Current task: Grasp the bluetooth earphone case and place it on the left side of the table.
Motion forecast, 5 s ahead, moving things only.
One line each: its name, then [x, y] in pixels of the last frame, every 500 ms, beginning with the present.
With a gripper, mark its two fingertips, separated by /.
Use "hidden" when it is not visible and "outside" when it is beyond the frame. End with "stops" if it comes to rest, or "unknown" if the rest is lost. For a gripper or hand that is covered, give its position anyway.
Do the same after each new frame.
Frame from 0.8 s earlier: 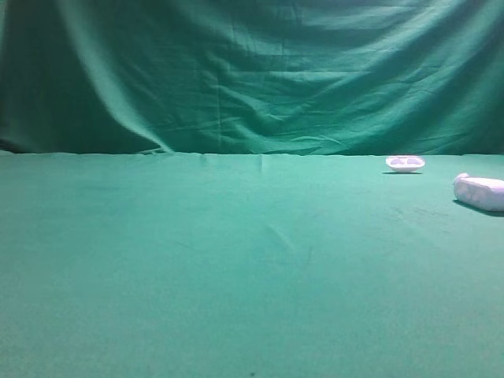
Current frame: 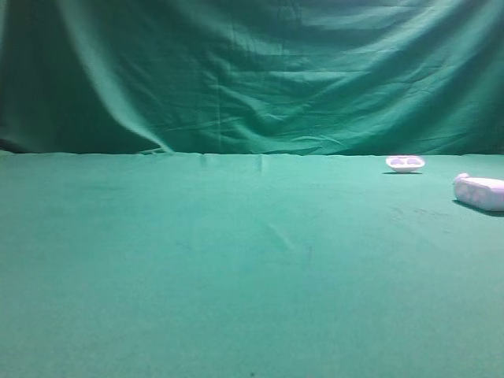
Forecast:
white earphone case: [484, 194] [484, 194] [484, 194] [484, 194] [484, 194] [484, 194] [474, 186] [352, 93] [100, 92] [68, 173] [68, 191]
black robot gripper: outside outside outside outside outside [458, 186]/[502, 177] [456, 197]/[495, 187] [328, 97]/[373, 92] [70, 95]/[125, 104] [36, 182]/[92, 178] [16, 142]/[98, 140]

